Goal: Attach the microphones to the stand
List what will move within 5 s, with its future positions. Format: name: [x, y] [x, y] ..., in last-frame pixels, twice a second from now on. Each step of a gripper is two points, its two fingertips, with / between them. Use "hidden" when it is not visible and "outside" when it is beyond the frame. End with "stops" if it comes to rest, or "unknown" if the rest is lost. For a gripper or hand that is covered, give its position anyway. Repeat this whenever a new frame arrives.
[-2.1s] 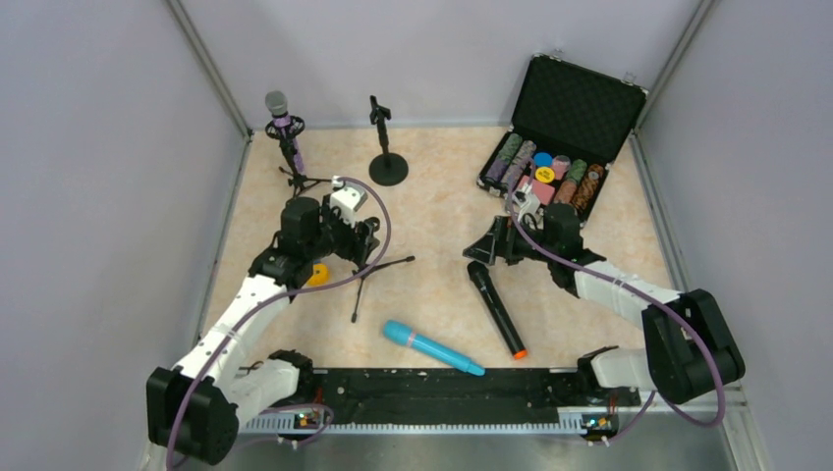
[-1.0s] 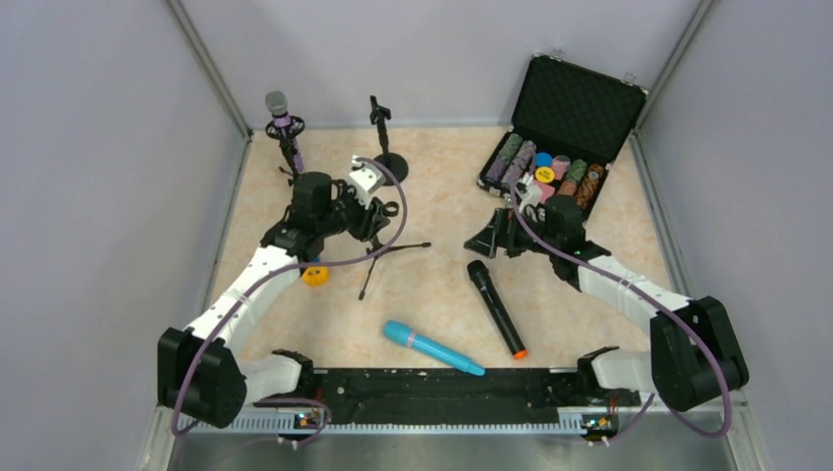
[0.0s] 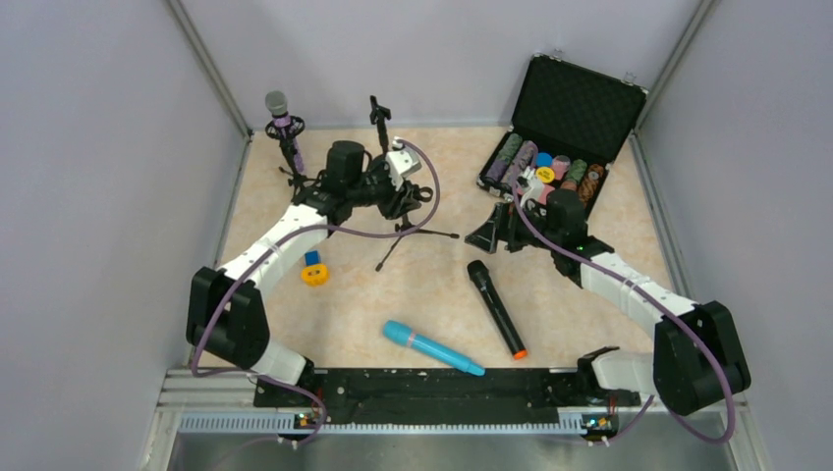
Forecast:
robot's left gripper: [414, 192]/[420, 204] [417, 187]/[422, 200] [421, 187]/[428, 198] [417, 192]/[426, 202] [413, 190]/[424, 198] [408, 187]/[430, 206] [411, 168]/[436, 194] [399, 191]/[426, 218] [389, 233]/[415, 253] [385, 242]/[413, 257] [382, 241]/[410, 256]
robot's right gripper: [466, 238]/[489, 233] [467, 238]/[490, 233] [468, 239]/[491, 233] [468, 240]/[491, 234] [468, 243]/[492, 238] [469, 245]/[493, 240] [471, 248]/[495, 245] [474, 251]/[500, 250] [476, 261]/[505, 260] [470, 286]/[500, 275] [479, 291]/[493, 285]

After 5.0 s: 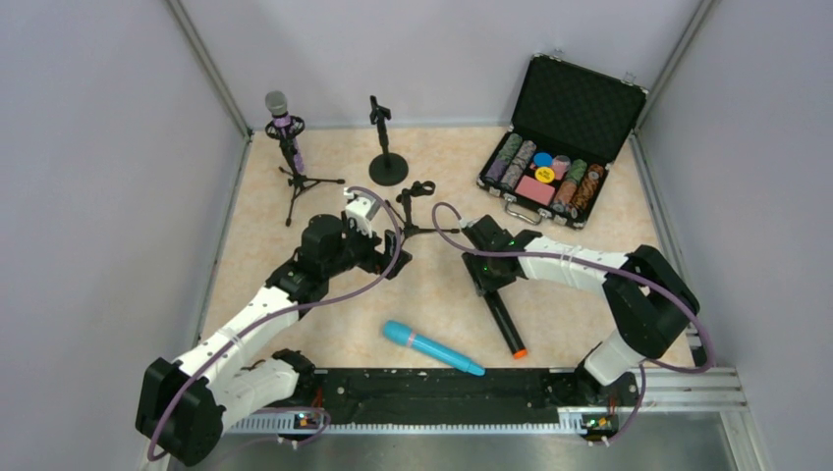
black microphone with orange end: [497, 310] [505, 294] [506, 286] stops
robot's left gripper: [382, 241]/[410, 256] [381, 243]/[410, 257] [384, 243]/[412, 258] [385, 234]/[413, 249] [388, 238]/[416, 248] [393, 237]/[420, 247] [388, 232]/[417, 242] [386, 227]/[415, 238] [385, 230]/[414, 240] [368, 231]/[400, 233] [362, 252]/[395, 247]
robot's right gripper: [479, 291]/[493, 285] [491, 274]/[503, 271] [487, 255]/[515, 250] [485, 243]/[521, 237] [484, 255]/[519, 248] [488, 268]/[512, 262] [493, 265]/[507, 261] [493, 265]/[507, 261] [492, 265]/[507, 261] [480, 258]/[507, 248] [439, 298]/[456, 274]

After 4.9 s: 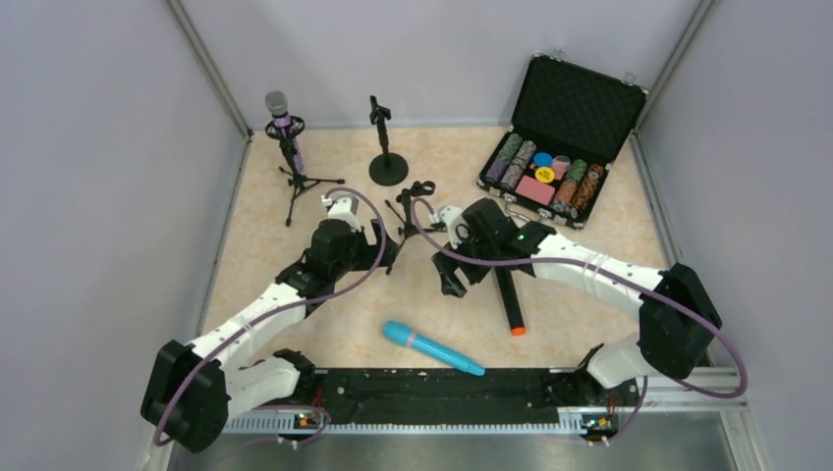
blue microphone: [432, 347] [432, 347] [433, 343] [433, 335] [439, 323] [440, 262] [449, 250] [451, 244] stops
robot's left gripper: [364, 250]/[397, 246] [345, 253]/[375, 242] [345, 256]/[375, 245] [344, 245]/[373, 238] [340, 225]/[368, 222] [356, 226]/[382, 227] [429, 242]/[444, 253] [460, 261]/[466, 265] stops
robot's right gripper: [443, 291]/[462, 269] [411, 339]/[420, 310] [411, 345]/[417, 324] [412, 326]/[417, 315] [414, 312]/[420, 301] [426, 246]/[434, 240] [450, 223]/[456, 223] [451, 218]/[457, 219] [454, 217]/[471, 221] [455, 219]/[468, 218] [448, 218]/[450, 218]

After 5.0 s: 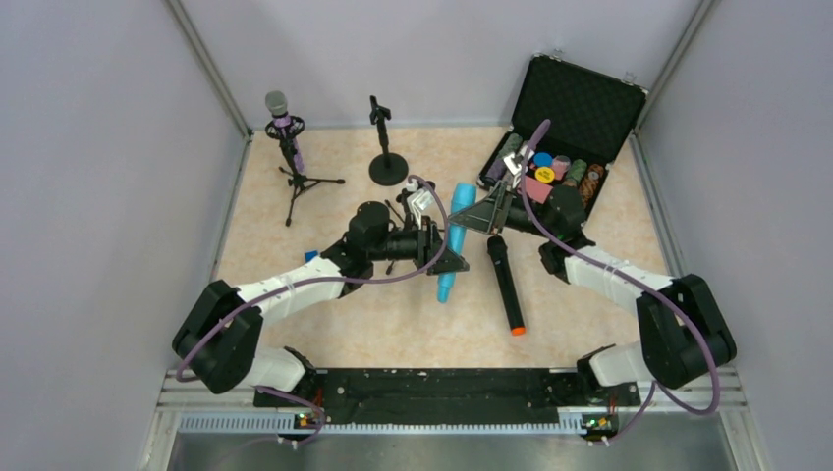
small black tripod microphone stand: [415, 225] [415, 225] [415, 225] [415, 225] [415, 225] [415, 225] [415, 226] [417, 237] [422, 264] [424, 276] [424, 276]
blue microphone: [454, 241] [454, 239] [461, 246] [465, 252] [466, 255] [466, 255] [466, 249] [468, 239] [475, 224] [483, 212] [485, 209]
robot's left gripper: [465, 262]/[469, 266] [463, 258]/[469, 264] [417, 224]/[429, 228] [350, 194]/[384, 206] [379, 179]/[407, 204] [404, 171]/[425, 196] [413, 194]/[423, 207] [414, 202]/[422, 213] [420, 233]/[427, 246] [427, 248]/[433, 262] [423, 233]/[439, 268]
robot's right gripper: [448, 218]/[449, 218] [446, 217]/[447, 217] [451, 225]/[455, 224] [454, 233]/[460, 231] [456, 236]/[463, 234] [456, 236]/[463, 234] [456, 229]/[463, 228] [456, 221]/[463, 220] [463, 203]/[471, 200] [474, 194]/[483, 190] [478, 191]/[487, 186]

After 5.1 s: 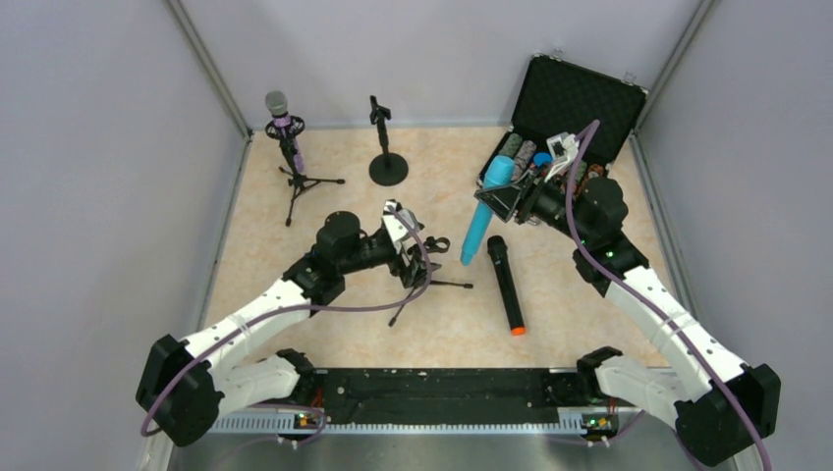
blue microphone: [485, 208] [485, 208] [485, 206] [480, 197] [476, 182] [463, 188] [460, 195] [457, 199] stops
robot's left gripper: [424, 228]/[441, 264] [427, 218]/[448, 248] [417, 194]/[444, 220] [394, 198]/[423, 226] [397, 213]/[420, 248] [409, 239]/[421, 279] [410, 240]/[421, 279] [409, 239]/[421, 279] [408, 237]/[421, 276] [408, 234]/[423, 272] [411, 232]/[426, 270]
robot's right gripper: [478, 191]/[487, 186] [478, 190]/[488, 186] [478, 190]/[487, 185] [471, 184]/[480, 176] [466, 171]/[474, 161] [451, 179]/[458, 168] [451, 186]/[458, 177] [447, 192]/[454, 181] [439, 197]/[447, 185] [436, 197]/[444, 185] [442, 200]/[451, 188]

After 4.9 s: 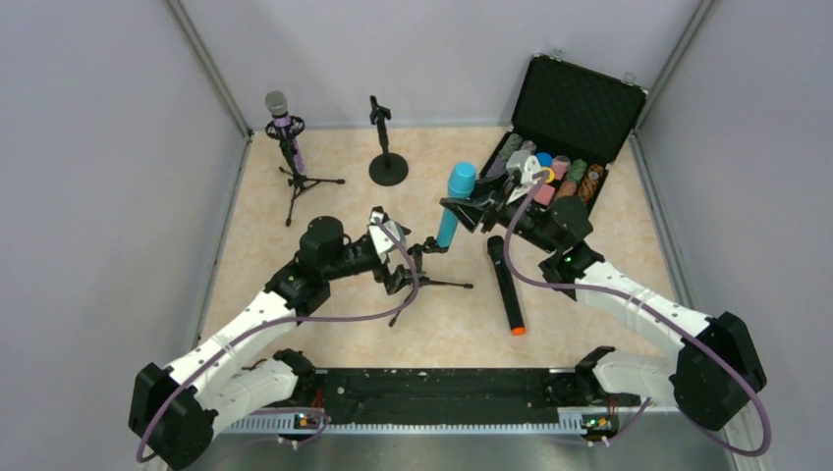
robot's right gripper: [441, 200]/[450, 187] [444, 203]/[453, 191] [442, 205]/[451, 193] [437, 206]/[446, 196] [437, 208]/[447, 198] [438, 206]/[449, 199] [438, 208]/[450, 201] [438, 209]/[450, 202] [436, 277]/[463, 251] [439, 301]/[462, 273] [438, 306]/[458, 281]

